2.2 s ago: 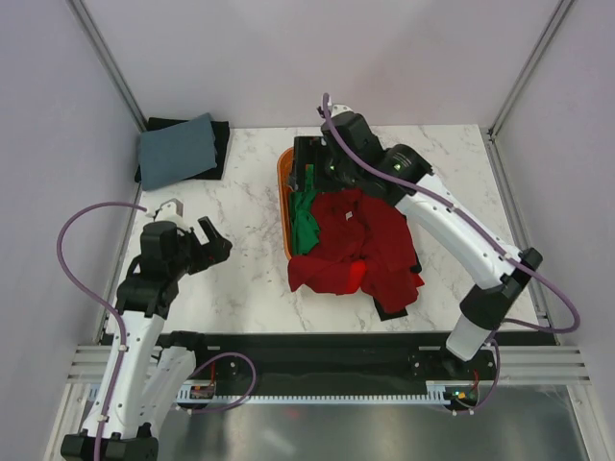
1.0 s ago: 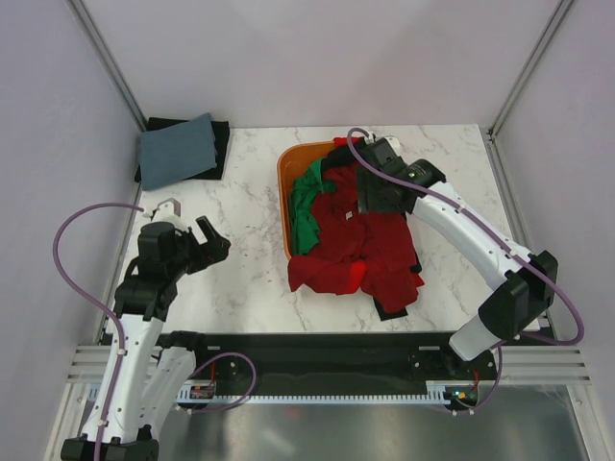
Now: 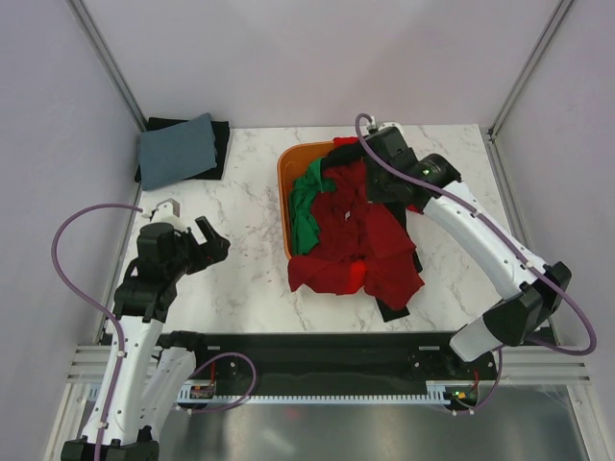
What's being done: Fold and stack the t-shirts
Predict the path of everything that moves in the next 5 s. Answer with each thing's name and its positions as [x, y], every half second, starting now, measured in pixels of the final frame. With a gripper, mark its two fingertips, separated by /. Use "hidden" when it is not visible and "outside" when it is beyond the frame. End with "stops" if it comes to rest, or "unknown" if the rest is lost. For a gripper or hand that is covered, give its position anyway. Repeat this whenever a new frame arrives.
dark red t-shirt: [357, 237] [370, 185] [457, 240] [442, 270] [422, 288] [417, 292] [411, 290] stops
orange laundry basket: [334, 211] [334, 211] [334, 211] [334, 211] [331, 216] [278, 229] [219, 244] [209, 252] [170, 255] [121, 259] [118, 259]
green t-shirt: [313, 215] [313, 217] [313, 217] [313, 217] [309, 222] [258, 239] [204, 260] [197, 271] [159, 270] [111, 274] [110, 274]
crumpled black t-shirt: [375, 221] [375, 215] [373, 214] [373, 213] [370, 220] [320, 230] [263, 241] [255, 248] [223, 260] [177, 273] [178, 271]
bright red t-shirt: [370, 215] [370, 215] [370, 215] [370, 215] [367, 219] [312, 230] [254, 245] [246, 253] [221, 252] [184, 254] [178, 255]
robot's left gripper: [198, 253]/[227, 242] [197, 253]/[226, 241] [198, 254]/[228, 242] [232, 235]/[262, 228] [290, 234]/[293, 233] [226, 242]/[228, 242] [161, 254]/[191, 248] [177, 220]/[215, 214] [294, 235]/[325, 239] [194, 242]/[226, 234] [191, 230]/[224, 222]
robot's right gripper: [373, 192]/[373, 192] [445, 86]/[445, 86] [573, 138]/[573, 138] [441, 243]/[475, 250] [413, 255]/[444, 268] [401, 274]/[428, 290] [399, 262]/[424, 279] [400, 260]/[427, 276] [401, 263]/[428, 279] [401, 267]/[429, 282] [403, 256]/[432, 270]

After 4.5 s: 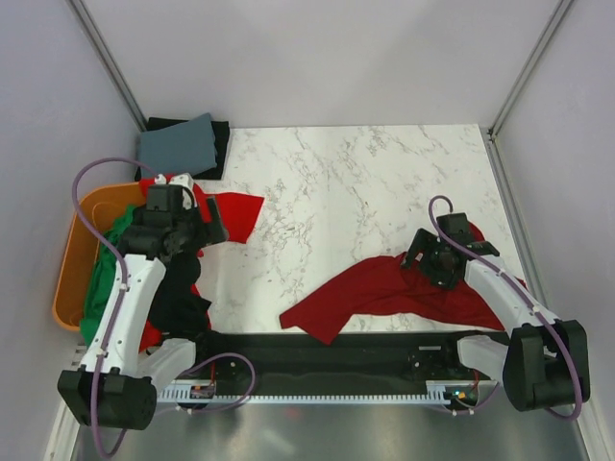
dark red t-shirt: [409, 290] [409, 290] [409, 290] [420, 287] [421, 287] [421, 287] [421, 287] [421, 287] [427, 271] [372, 251] [330, 236]
robot's left gripper: [194, 242]/[226, 234] [192, 230]/[224, 222] [258, 235]/[291, 237] [221, 251]/[254, 249] [200, 264]/[234, 258] [199, 263]/[233, 256] [195, 267]/[229, 261] [196, 267]/[230, 260] [200, 263]/[233, 257] [200, 263]/[233, 256] [229, 258]/[261, 255]
robot's right gripper: [401, 267]/[429, 282] [403, 256]/[432, 270] [370, 261]/[401, 267] [288, 318]/[317, 309] [275, 328]/[298, 319] [267, 319]/[289, 310] [269, 316]/[285, 309] [279, 312]/[279, 312] [284, 238]/[284, 238] [434, 130]/[434, 130] [452, 242]/[452, 242]

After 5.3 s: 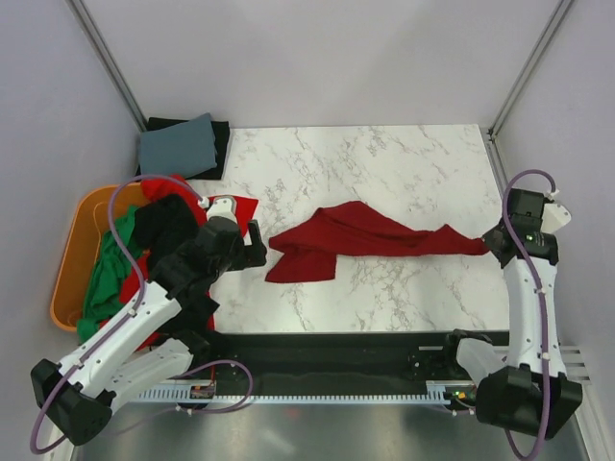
dark red t-shirt: [354, 240] [363, 243] [363, 242] [361, 228] [344, 133] [341, 207] [343, 235] [342, 234] [348, 160] [370, 148] [365, 204]
robot's left gripper: [232, 252]/[264, 248] [261, 249]/[290, 247] [282, 242]/[291, 241] [307, 173]/[307, 173] [258, 73]/[258, 73] [236, 180]/[236, 180] [247, 236]/[247, 236] [251, 258]/[251, 258] [271, 73]/[271, 73] [243, 158]/[252, 157] [226, 238]/[244, 222]
robot's right gripper: [495, 244]/[495, 244] [469, 240]/[469, 240] [462, 240]/[462, 240] [466, 196]/[466, 196] [522, 92]/[522, 92] [488, 160]/[488, 160] [471, 218]/[471, 218] [441, 250]/[441, 250] [484, 73]/[484, 73] [488, 140]/[488, 140] [458, 195]/[483, 218]

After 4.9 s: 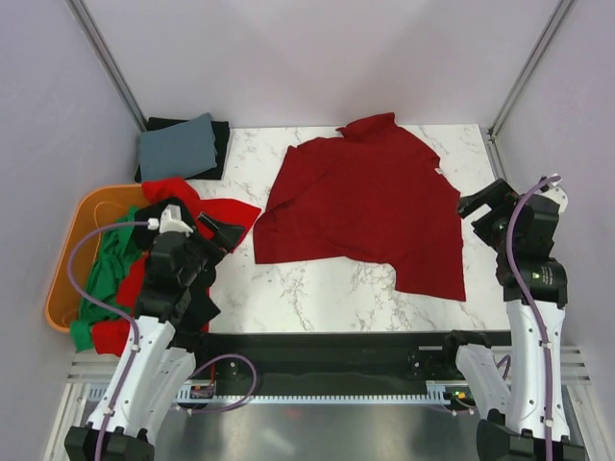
dark red t-shirt: [365, 204] [365, 204] [365, 204] [365, 204] [365, 204] [365, 204] [365, 202] [356, 209] stops
robot's left gripper: [225, 244]/[243, 227] [281, 239]/[303, 233] [271, 230]/[292, 227] [262, 239]/[282, 237] [262, 233]/[281, 230] [273, 233]/[273, 233] [263, 237]/[263, 237] [244, 303]/[271, 293] [282, 202]/[313, 201] [314, 173]/[335, 174] [309, 169]/[323, 170]
robot's right gripper: [461, 199]/[486, 223] [391, 236]/[415, 249] [392, 250]/[417, 261] [391, 258]/[417, 268] [390, 257]/[415, 268] [390, 259]/[415, 269] [390, 260]/[415, 270] [394, 265]/[418, 278] [393, 268]/[417, 281] [389, 275]/[412, 287] [388, 284]/[412, 296]

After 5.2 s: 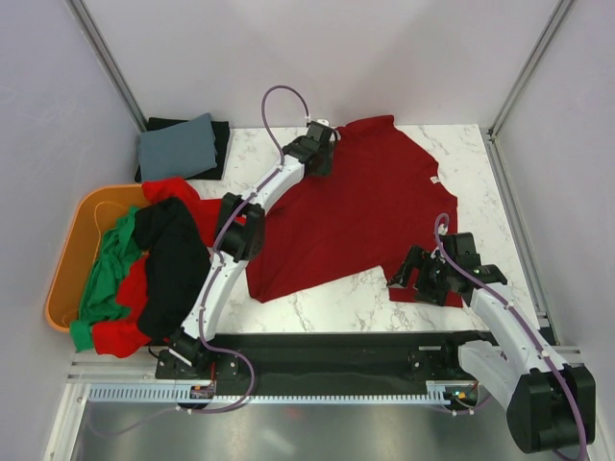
dark red t-shirt: [355, 210] [355, 210] [355, 210] [355, 210] [351, 210] [349, 209] [347, 209] [345, 209] [337, 206] [339, 208] [351, 223]
robot's left gripper: [309, 171]/[326, 172] [310, 177]/[324, 179] [311, 178]/[315, 178] [301, 174]/[301, 174] [220, 151]/[235, 149] [233, 158]/[262, 155] [250, 186]/[274, 179] [237, 163]/[257, 152] [243, 159]/[265, 146] [272, 199]/[298, 189] [265, 251]/[291, 242]
robot's right gripper: [388, 284]/[412, 296] [388, 284]/[412, 297] [388, 284]/[411, 297] [387, 284]/[411, 296] [385, 285]/[409, 298] [383, 265]/[407, 278] [381, 228]/[405, 241] [381, 241]/[406, 253] [381, 226]/[406, 237] [402, 208]/[425, 224] [419, 236]/[437, 259]

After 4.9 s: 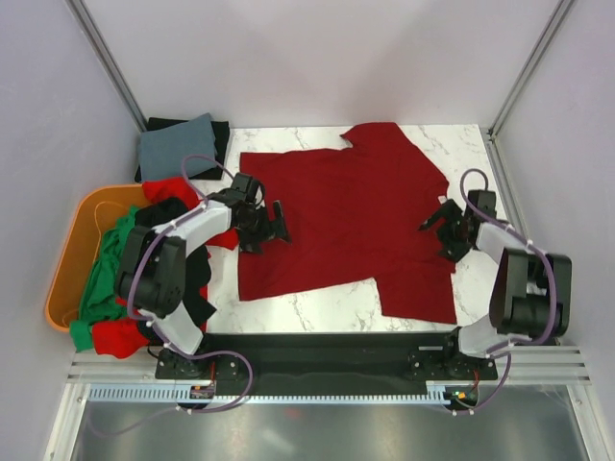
robot's left gripper: [264, 251]/[290, 242] [255, 233]/[283, 225] [229, 299]/[249, 285] [227, 299]/[242, 285] [244, 277]/[244, 277] [251, 274]/[251, 274] [251, 273]/[251, 273] [252, 273]/[252, 273] [252, 273]/[252, 273] [256, 275]/[256, 275] [253, 264]/[253, 264]
robot's right gripper: [418, 231]/[437, 254] [423, 244]/[444, 268] [403, 253]/[428, 272] [400, 267]/[426, 285] [399, 270]/[426, 287] [388, 234]/[415, 246] [381, 195]/[407, 205] [444, 255]/[469, 277] [448, 274]/[455, 281] [449, 279]/[449, 279] [457, 279]/[457, 279]

